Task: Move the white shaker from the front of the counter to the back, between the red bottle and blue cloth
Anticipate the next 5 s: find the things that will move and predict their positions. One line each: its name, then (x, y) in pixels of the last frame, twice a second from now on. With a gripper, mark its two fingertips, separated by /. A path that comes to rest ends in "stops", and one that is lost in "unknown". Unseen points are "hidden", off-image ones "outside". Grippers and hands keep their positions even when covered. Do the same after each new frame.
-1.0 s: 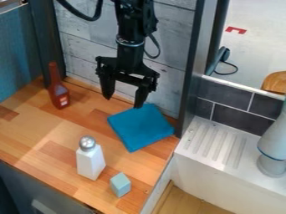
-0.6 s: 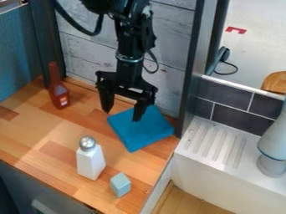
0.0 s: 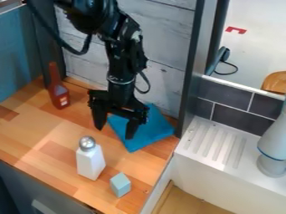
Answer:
white salt shaker: (90, 159) (90, 159) (90, 159) (89, 159) (88, 159) (86, 153) (82, 130) (76, 93) (80, 89) (93, 93) (106, 96)
black robot gripper: (99, 130)/(129, 139) (91, 139)/(120, 149) (73, 141)/(102, 151) (63, 143)/(92, 153) (68, 147)/(90, 155) (69, 143)/(84, 147) (64, 120)/(78, 122) (58, 85)/(71, 86) (65, 83)/(79, 84) (79, 88)/(97, 91) (92, 94)/(114, 98)

